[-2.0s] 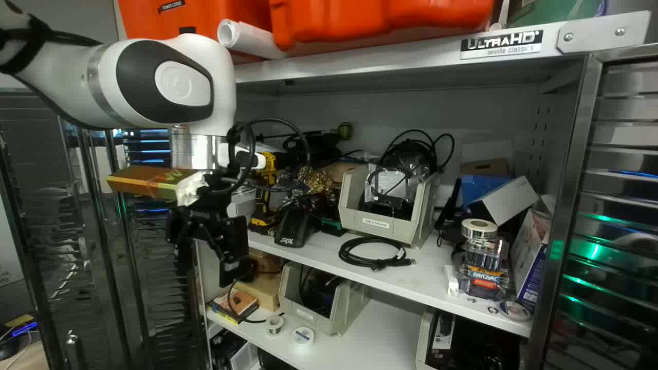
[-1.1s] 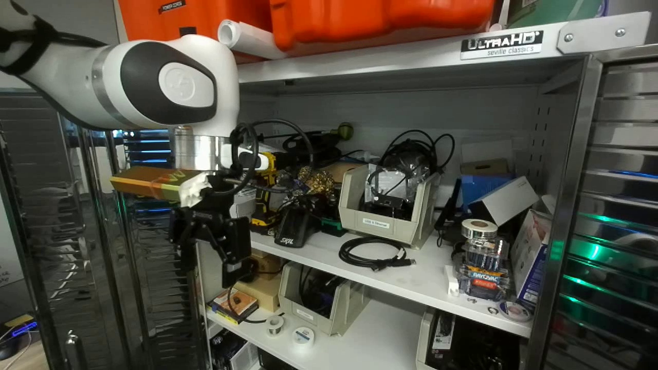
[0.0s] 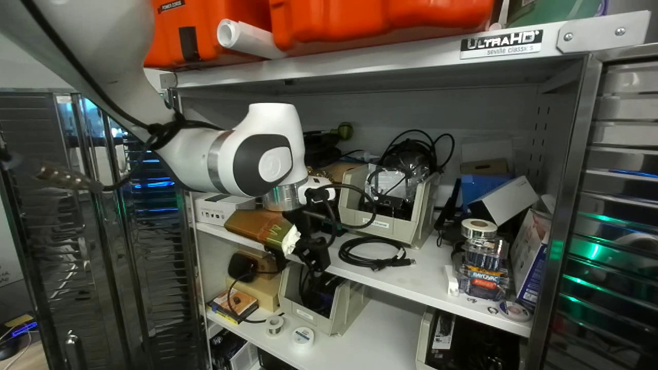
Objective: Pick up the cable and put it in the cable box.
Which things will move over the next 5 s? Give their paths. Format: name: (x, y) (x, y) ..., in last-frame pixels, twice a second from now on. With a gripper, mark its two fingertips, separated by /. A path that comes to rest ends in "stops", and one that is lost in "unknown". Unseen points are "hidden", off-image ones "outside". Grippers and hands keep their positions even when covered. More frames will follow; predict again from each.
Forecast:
coiled black cable: (374, 254) (374, 254) (374, 254) (374, 254) (374, 254) (368, 257) (368, 257) (367, 258) (356, 257) (343, 259) (340, 254)
gripper: (316, 283)/(284, 270) (350, 255)/(320, 242) (375, 264)/(347, 247) (382, 264)/(359, 246) (375, 267)/(354, 251) (378, 281)/(357, 268) (378, 281)/(358, 270) (370, 279)/(360, 273) (365, 272)/(361, 270) (350, 273)/(346, 272) (349, 264)/(346, 262)

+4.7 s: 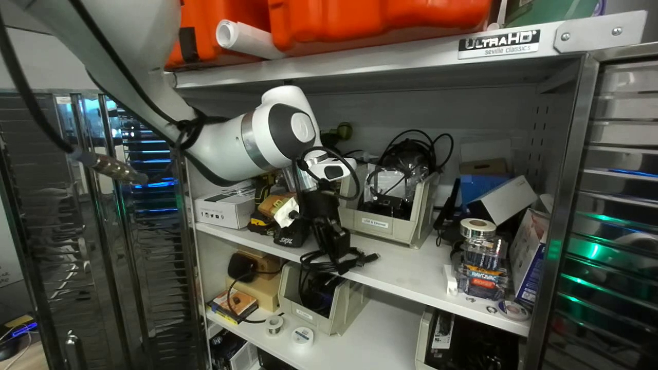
coiled black cable: (336, 260) (343, 248) (353, 222) (369, 204) (385, 188) (390, 184) (393, 183) (390, 185) stops
gripper: (345, 272)/(342, 270) (354, 257)/(350, 255) (362, 237)/(358, 235) (377, 217)/(374, 214) (380, 202)/(378, 200) (385, 177)/(383, 174) (393, 189)/(388, 185) (395, 186)/(378, 176) (381, 199)/(359, 190) (342, 242)/(317, 232) (280, 260)/(253, 245)

